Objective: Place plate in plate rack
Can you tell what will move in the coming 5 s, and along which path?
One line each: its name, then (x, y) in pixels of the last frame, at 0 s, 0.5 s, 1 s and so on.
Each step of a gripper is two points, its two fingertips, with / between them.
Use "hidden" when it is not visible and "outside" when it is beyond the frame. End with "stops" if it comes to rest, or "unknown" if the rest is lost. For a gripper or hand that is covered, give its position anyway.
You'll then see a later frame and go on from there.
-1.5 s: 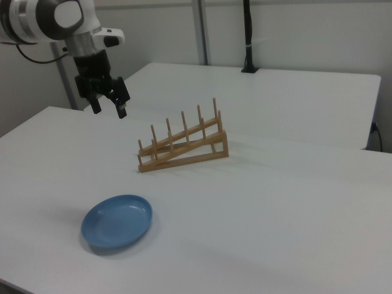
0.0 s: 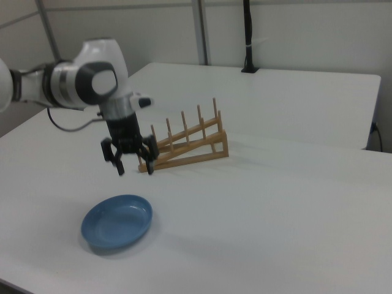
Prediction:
blue plate: (117, 222) (117, 222) (117, 222) (119, 219) (126, 206) (134, 167) (142, 121) (150, 81) (160, 87) (169, 93) (176, 102)
gripper: (151, 172)/(124, 173) (155, 207)/(138, 208) (156, 215)/(144, 216) (156, 218)/(147, 219) (158, 202)/(156, 202) (154, 162)/(153, 162) (152, 108)/(151, 108) (163, 78)/(162, 78) (174, 86)/(173, 86) (179, 91)/(179, 91) (183, 96)/(182, 96)

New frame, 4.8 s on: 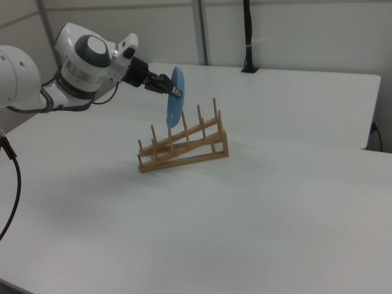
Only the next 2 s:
blue plate: (175, 97) (177, 109) (179, 120) stops
gripper: (182, 95)/(181, 96) (183, 101)/(183, 101) (186, 107)/(181, 109) (179, 100)/(167, 100) (147, 100)/(133, 93)

